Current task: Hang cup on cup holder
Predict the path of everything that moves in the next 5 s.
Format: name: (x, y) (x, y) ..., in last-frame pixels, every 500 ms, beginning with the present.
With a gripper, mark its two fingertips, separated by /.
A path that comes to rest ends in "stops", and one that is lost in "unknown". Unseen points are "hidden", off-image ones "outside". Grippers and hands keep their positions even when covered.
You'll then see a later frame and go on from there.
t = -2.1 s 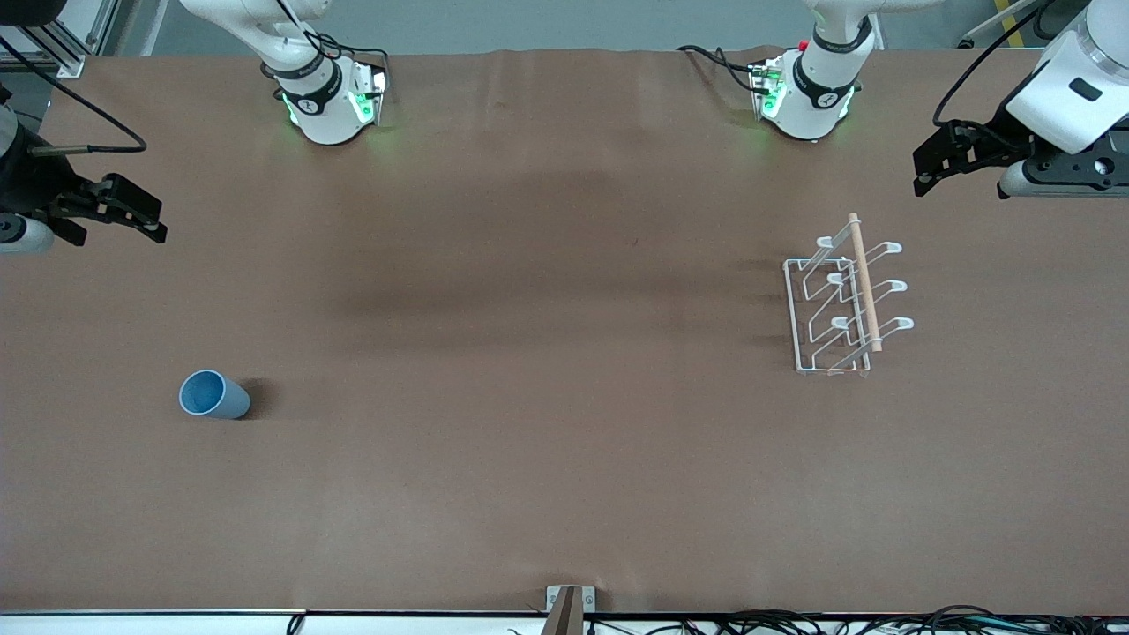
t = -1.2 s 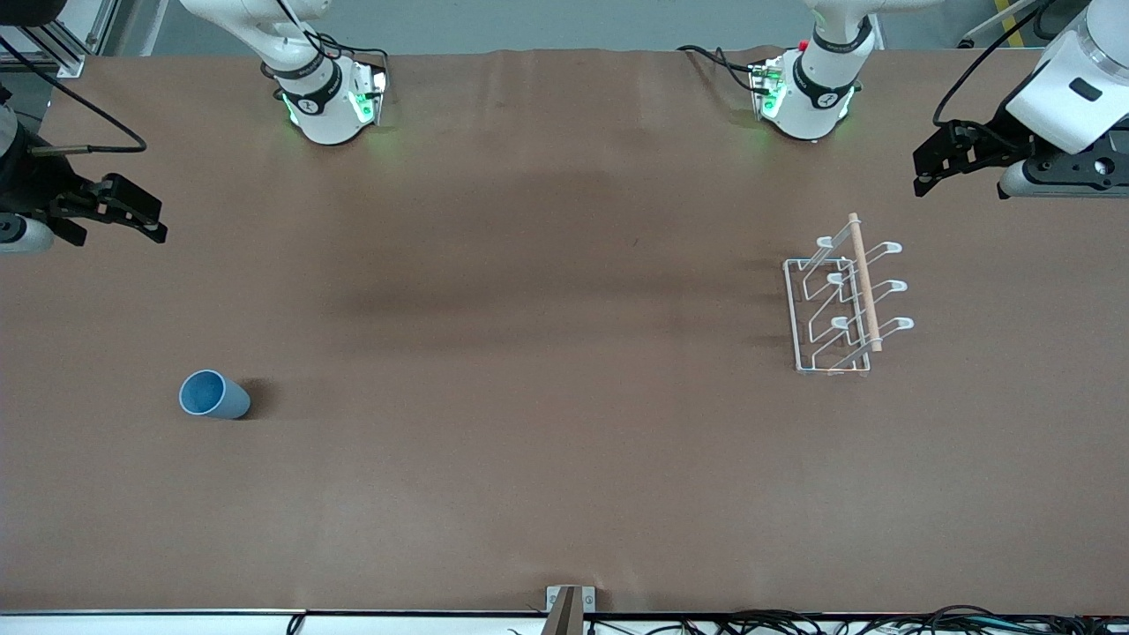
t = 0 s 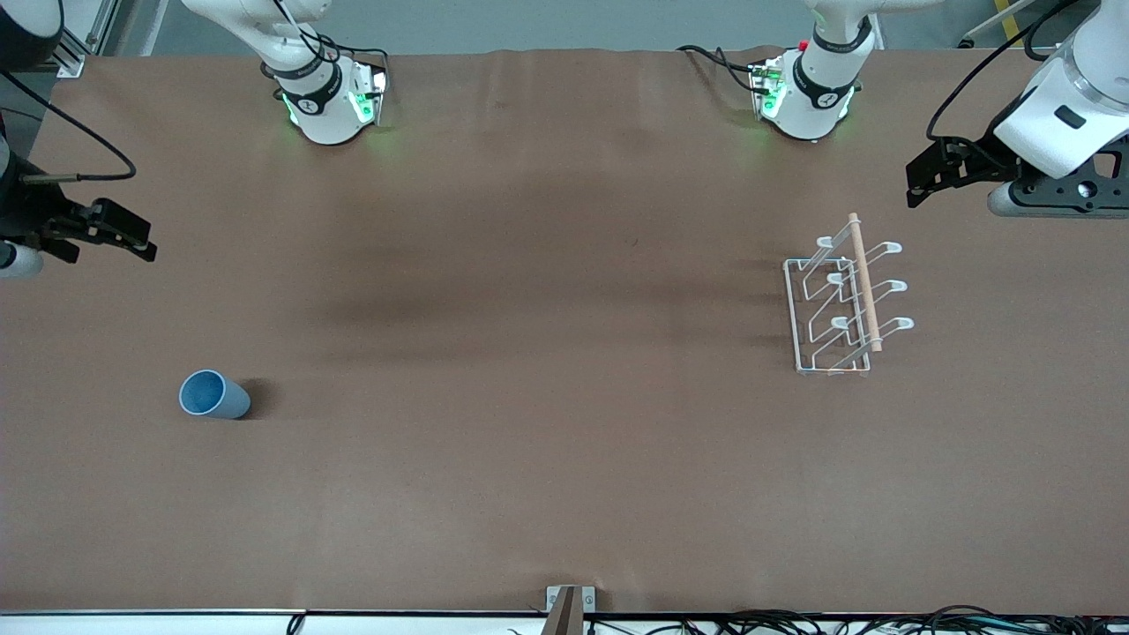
blue cup: (215, 395) (215, 395) (215, 395) (215, 395) (215, 395) (215, 395) (215, 395) (207, 395) (287, 354) (359, 314) (418, 277)
robot's left gripper: (912, 201)/(987, 204) (912, 204)/(987, 206) (913, 210)/(988, 212) (913, 210)/(988, 213) (913, 210)/(988, 213) (913, 210)/(988, 213) (912, 210)/(988, 213) (912, 210)/(987, 213) (911, 210)/(986, 213) (908, 209)/(983, 214) (766, 193)/(836, 216)
robot's right gripper: (80, 255)/(151, 254) (95, 295)/(158, 293) (134, 332)/(189, 332) (146, 363)/(197, 364) (160, 379)/(205, 381) (167, 388)/(207, 390) (191, 393)/(201, 394) (183, 397)/(186, 397) (262, 362)/(265, 362) (339, 309)/(340, 308) (411, 275)/(411, 275)

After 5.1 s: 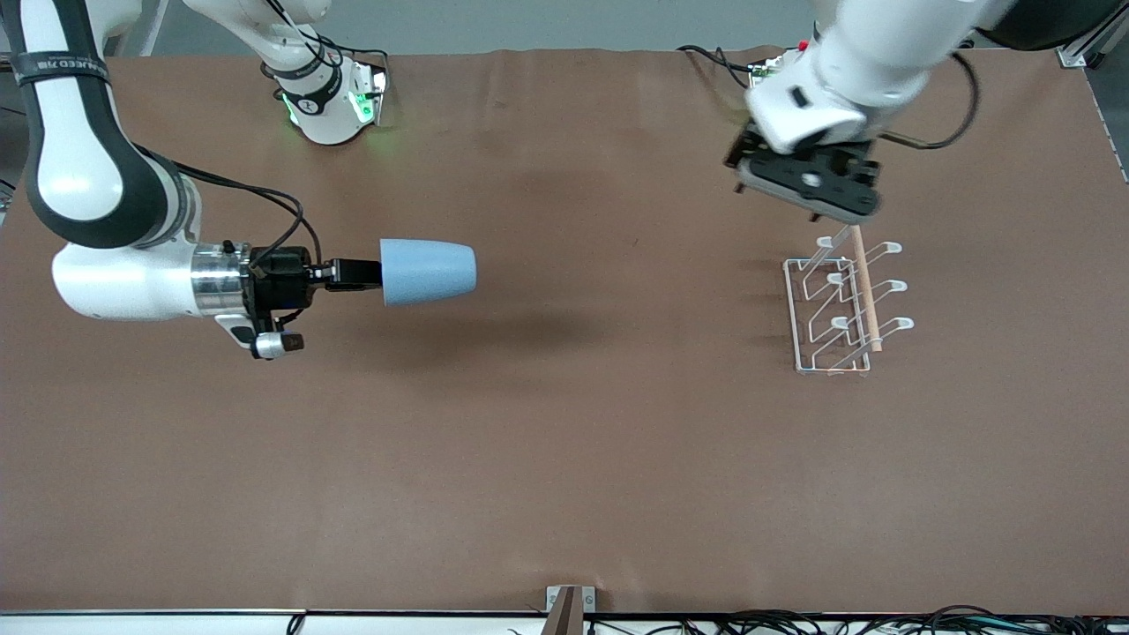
blue cup: (427, 272) (454, 267) (481, 262) (508, 258) (514, 255) (525, 249) (530, 248) (547, 241) (663, 249) (785, 274) (852, 286)
robot's left gripper: (743, 189)/(811, 215) (616, 193)/(677, 233) (557, 184)/(613, 231) (512, 199)/(550, 249) (512, 209)/(542, 260) (509, 226)/(532, 277) (513, 239)/(528, 283) (536, 229)/(551, 274) (646, 233)/(667, 276) (795, 256)/(822, 297) (851, 264)/(874, 306)
robot's right gripper: (418, 273)/(418, 272) (468, 264)/(468, 264) (495, 258)/(495, 258) (499, 256)/(499, 256) (503, 255)/(503, 255) (513, 246)/(514, 246) (514, 246)/(515, 246) (515, 245)/(517, 244) (461, 275)/(465, 272) (333, 328)/(361, 323) (220, 359)/(268, 353)

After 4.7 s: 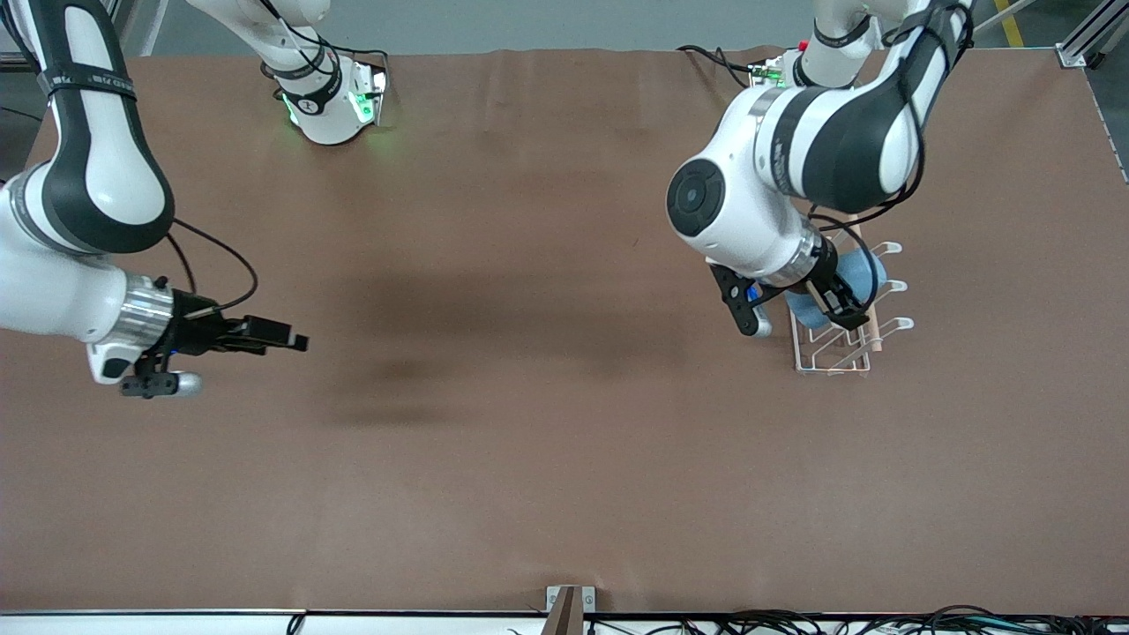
blue cup: (836, 288) (865, 284) (858, 302) (858, 313) (850, 322) (840, 324) (829, 327) stops
robot's left gripper: (836, 269)/(862, 310) (866, 262)/(888, 304) (866, 280)/(881, 323) (870, 290)/(882, 332) (866, 299)/(876, 342) (859, 297)/(874, 347) (863, 301)/(890, 351) (813, 304)/(868, 339) (824, 309)/(900, 329) (893, 273)/(975, 287) (921, 213)/(1000, 222)
robot's right gripper: (265, 348)/(304, 344) (217, 362)/(269, 357) (156, 359)/(220, 354) (60, 269)/(130, 272) (43, 242)/(116, 246) (27, 239)/(100, 244) (36, 235)/(110, 239) stops

